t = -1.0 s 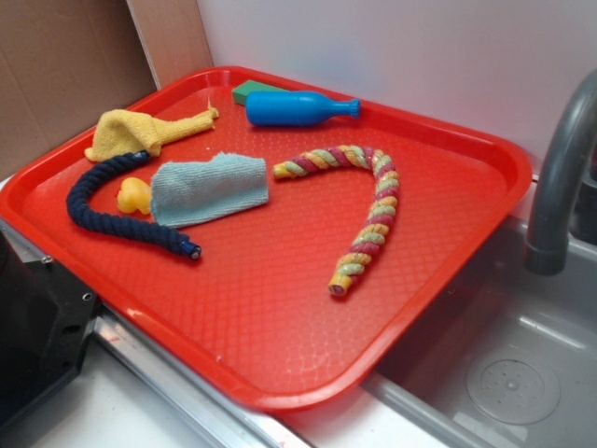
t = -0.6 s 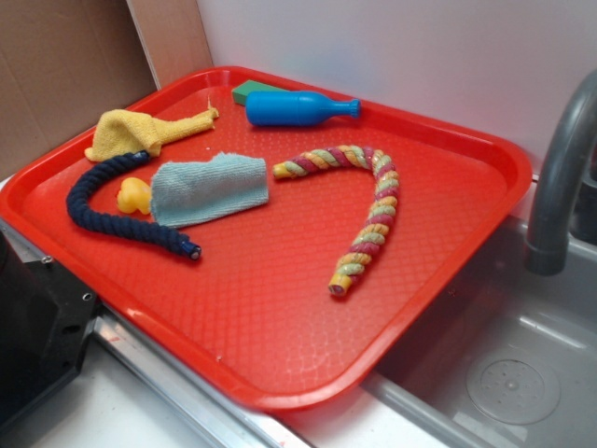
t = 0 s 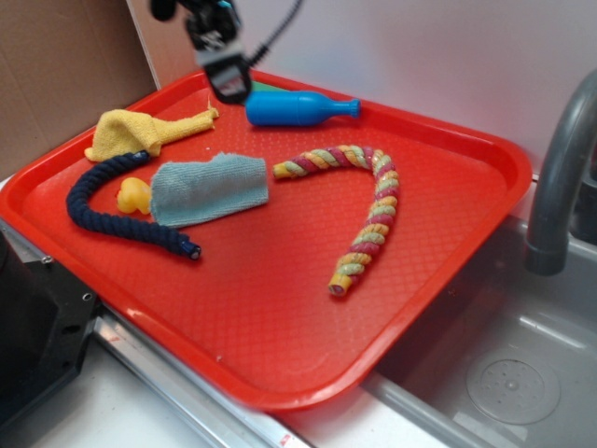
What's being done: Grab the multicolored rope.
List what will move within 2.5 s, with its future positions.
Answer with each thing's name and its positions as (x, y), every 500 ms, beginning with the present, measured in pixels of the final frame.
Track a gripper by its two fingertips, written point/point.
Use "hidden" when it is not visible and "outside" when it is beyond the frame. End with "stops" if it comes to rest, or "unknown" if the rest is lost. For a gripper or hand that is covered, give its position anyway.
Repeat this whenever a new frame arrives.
multicolored rope: (381, 177) (381, 177) (381, 177) (377, 174) (357, 156) (338, 138)
robot's right gripper: (231, 33)/(242, 76) (336, 76)/(345, 110) (311, 107)/(315, 149) (318, 131)/(324, 170) (327, 140)/(334, 165) (286, 117)/(293, 133)

